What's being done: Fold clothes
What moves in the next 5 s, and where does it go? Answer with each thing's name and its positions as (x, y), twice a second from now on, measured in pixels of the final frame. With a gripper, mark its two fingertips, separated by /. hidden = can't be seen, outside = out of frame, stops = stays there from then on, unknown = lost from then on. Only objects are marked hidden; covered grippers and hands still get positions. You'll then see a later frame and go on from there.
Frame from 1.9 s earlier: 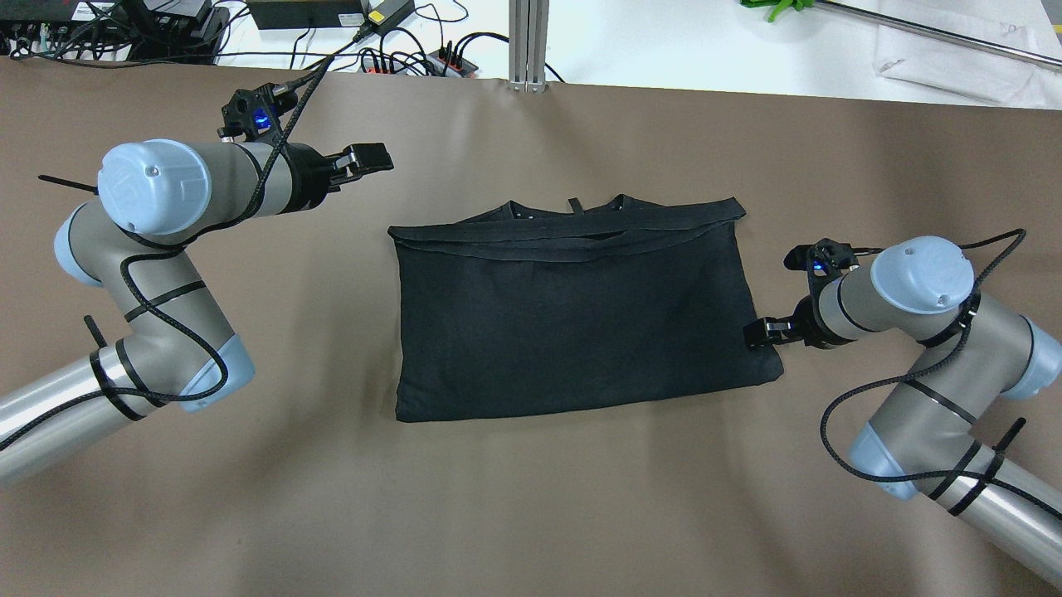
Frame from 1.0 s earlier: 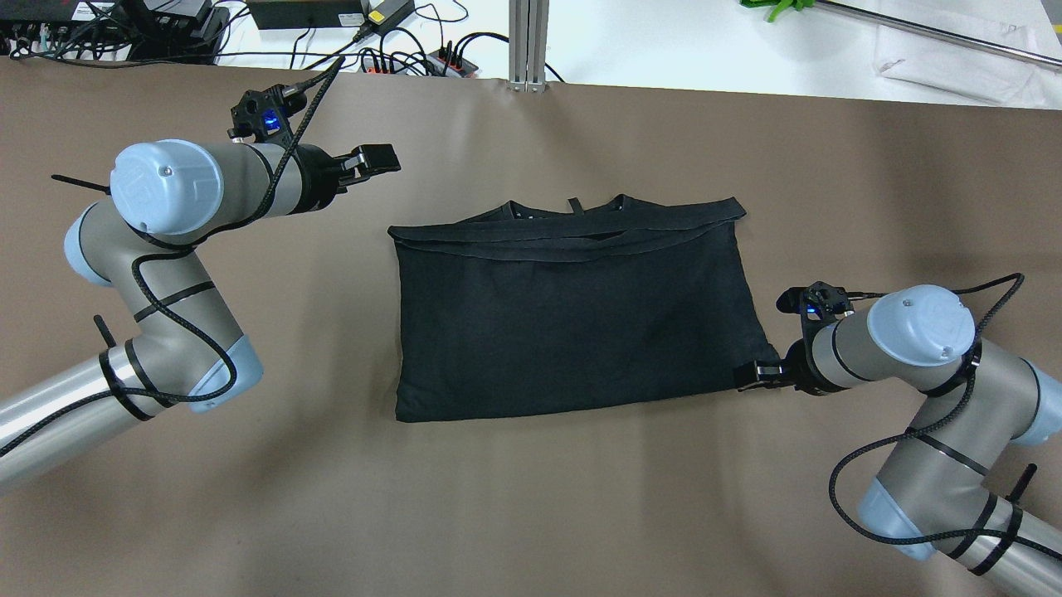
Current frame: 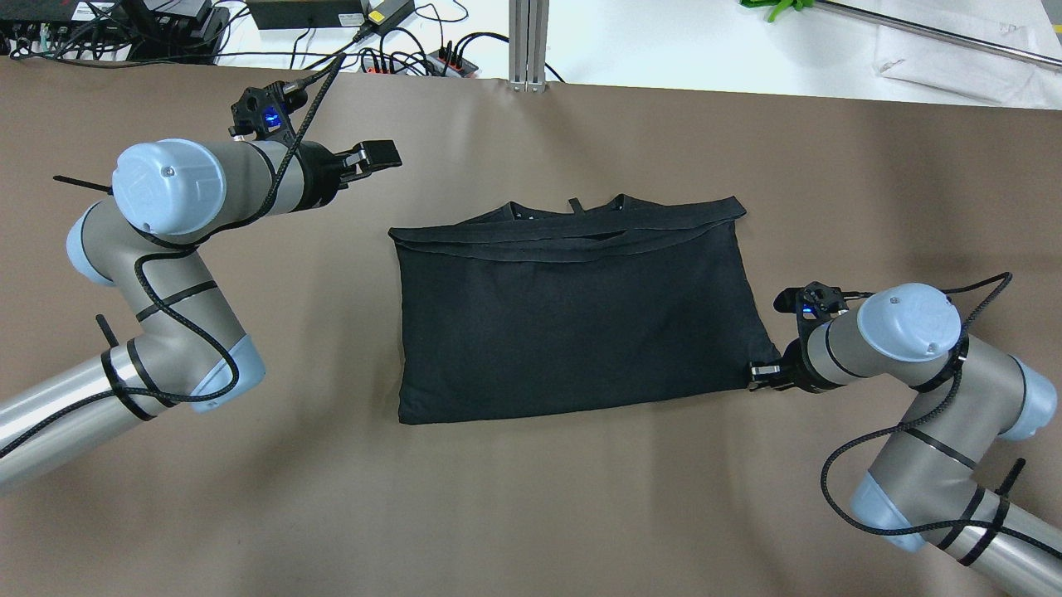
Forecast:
black T-shirt: (577, 310) (577, 312) (573, 321) (565, 355) (568, 387) (572, 400) (574, 410) stops
robot's left gripper: (350, 180)/(399, 159) (348, 180)/(396, 159) (350, 178)/(399, 158) (351, 178)/(399, 157) (353, 178)/(402, 157) (352, 179)/(401, 158) (343, 215)/(392, 195) (337, 314)/(388, 294) (331, 364)/(382, 347) (330, 375)/(381, 360) (341, 379)/(392, 365)
robot's right gripper: (748, 385)/(784, 384) (752, 381)/(754, 381) (732, 410)/(734, 410) (685, 502)/(687, 503) (670, 574)/(673, 574) (658, 561)/(687, 565) (689, 445)/(752, 453) (719, 387)/(783, 391) (735, 368)/(798, 368) stops

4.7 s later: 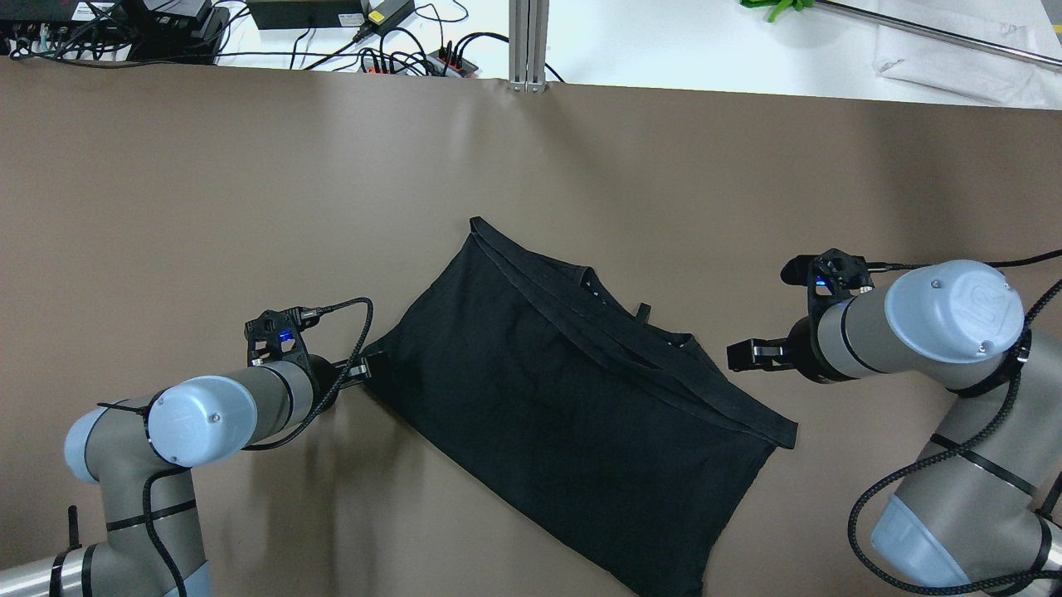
black T-shirt: (574, 410) (574, 410) (574, 410) (565, 404) (543, 386) (528, 358) (519, 325) (514, 311) stops
robot's left gripper: (334, 376)/(385, 361) (345, 381)/(392, 368) (372, 378)/(387, 374) (376, 364)/(376, 363) (364, 286)/(364, 286) (416, 197)/(416, 197) (430, 149)/(430, 149) (404, 131)/(422, 128) (384, 119)/(437, 109) (382, 114)/(436, 104) (368, 122)/(421, 113)
robot's right gripper: (736, 364)/(799, 364) (737, 363)/(800, 364) (741, 363)/(803, 364) (744, 360)/(806, 359) (743, 361)/(805, 360) (741, 361)/(803, 360) (733, 364)/(795, 363) (719, 363)/(781, 362) (675, 382)/(736, 372) (616, 440)/(674, 414) (599, 474)/(654, 445)

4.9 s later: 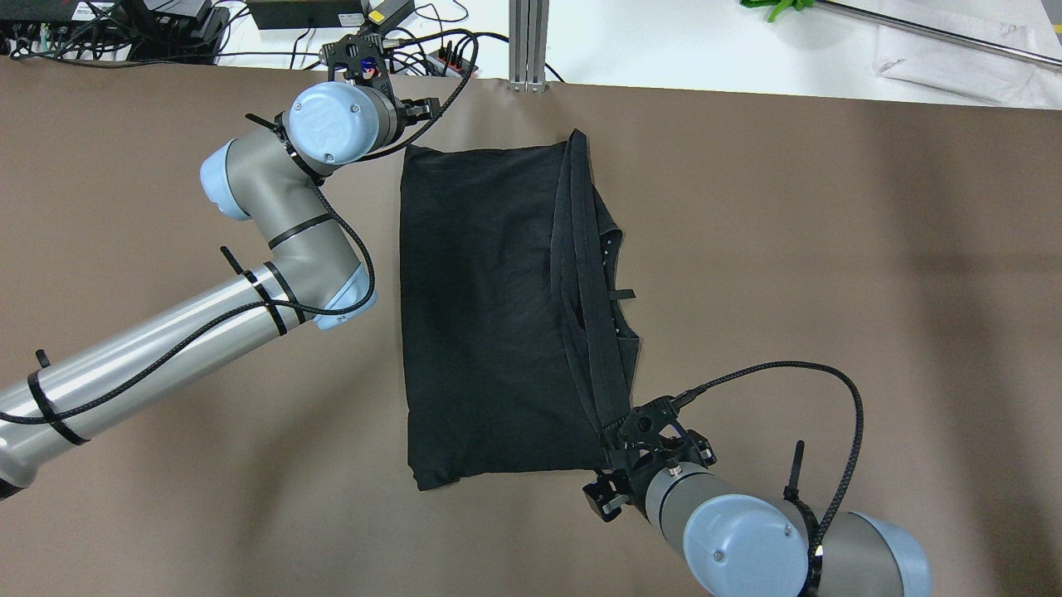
black T-shirt: (514, 313) (514, 313) (514, 313) (514, 313) (514, 313) (514, 313) (515, 314) (530, 326) (544, 337) (570, 358) (573, 360)
robot's right gripper: (601, 474)/(657, 444) (597, 469)/(650, 440) (606, 461)/(657, 433) (611, 459)/(648, 439) (605, 473)/(642, 453) (609, 473)/(639, 458) (627, 462)/(627, 462) (652, 444)/(652, 443) (701, 464)/(701, 464) (746, 507)/(748, 507) (716, 457)/(763, 463)

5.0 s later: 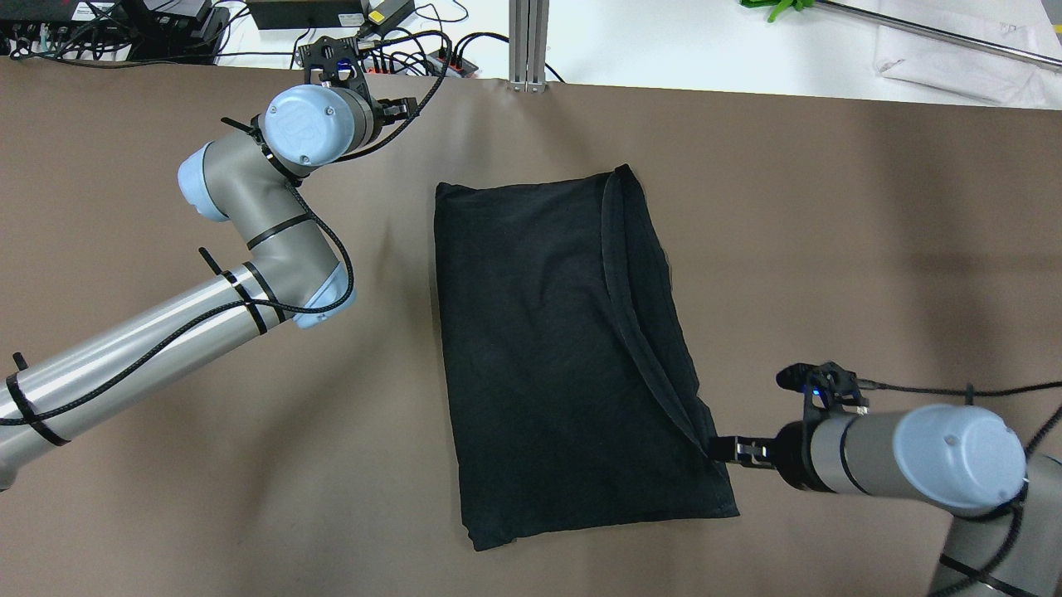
robot's right gripper: (715, 454)/(762, 461) (641, 334)/(702, 337) (593, 250)/(651, 244) (582, 228)/(634, 220) (589, 226)/(635, 219) (594, 221)/(627, 216) (588, 212)/(619, 207) (610, 202)/(610, 202) (633, 193)/(633, 193) (686, 194)/(686, 194) (661, 197)/(687, 191)

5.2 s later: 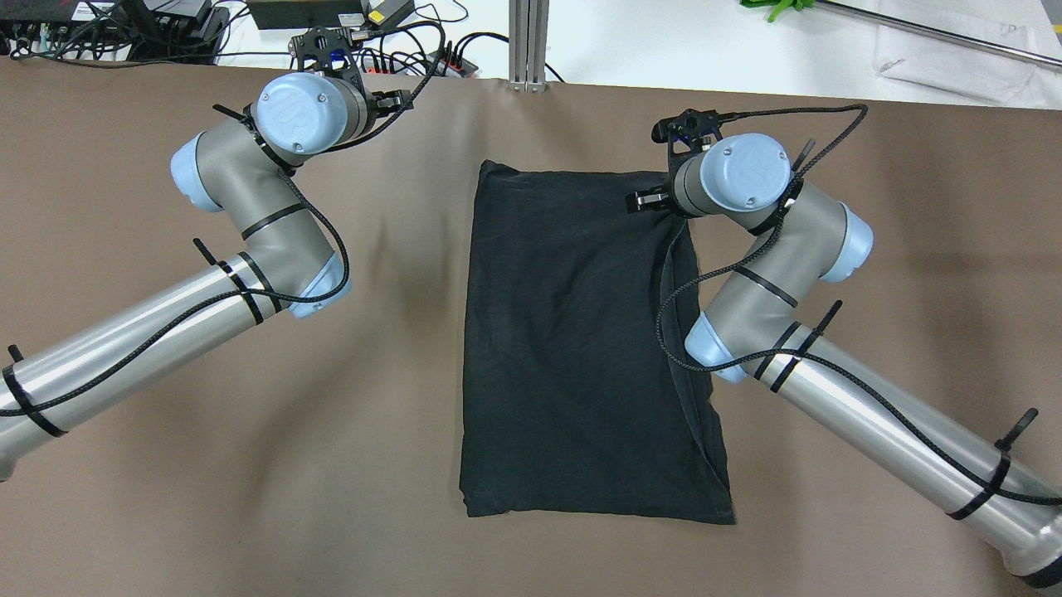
robot's right gripper: (642, 205)/(689, 197) (637, 278)/(687, 273) (643, 303)/(688, 300) (655, 309)/(683, 307) (652, 309)/(680, 306) (660, 309)/(685, 306) (665, 306)/(676, 305) (673, 307)/(673, 307) (695, 311)/(696, 311) (716, 308)/(717, 308) (697, 305)/(736, 297)

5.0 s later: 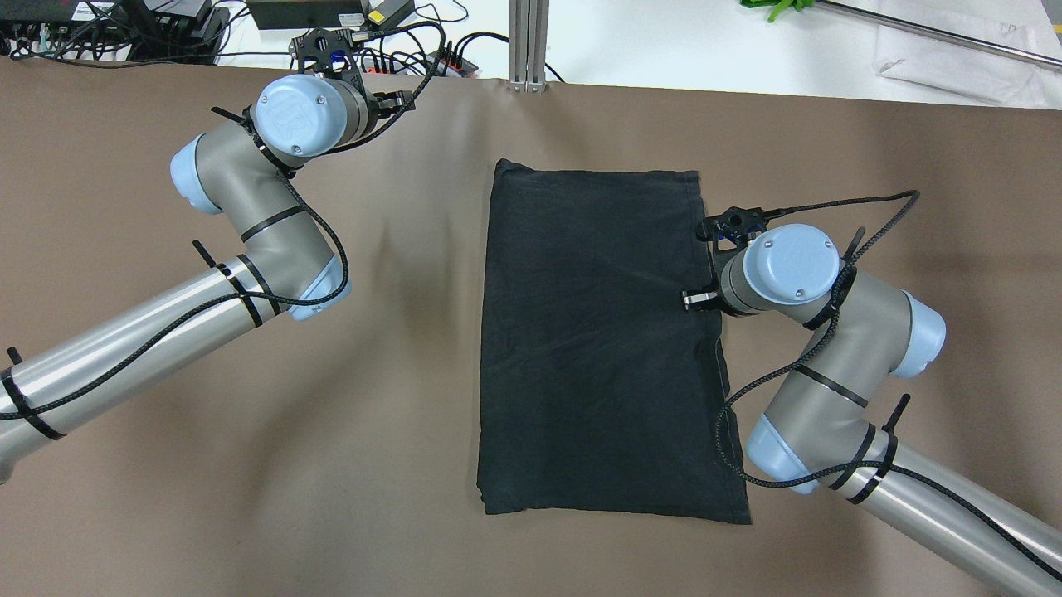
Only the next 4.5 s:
robot's right gripper: (696, 305)/(736, 297) (677, 325)/(731, 316) (702, 346)/(758, 338) (727, 361)/(784, 354) (710, 354)/(767, 347) (672, 286)/(727, 281) (659, 244)/(708, 245) (660, 252)/(708, 257) (655, 254)/(702, 261) (650, 258)/(697, 265)

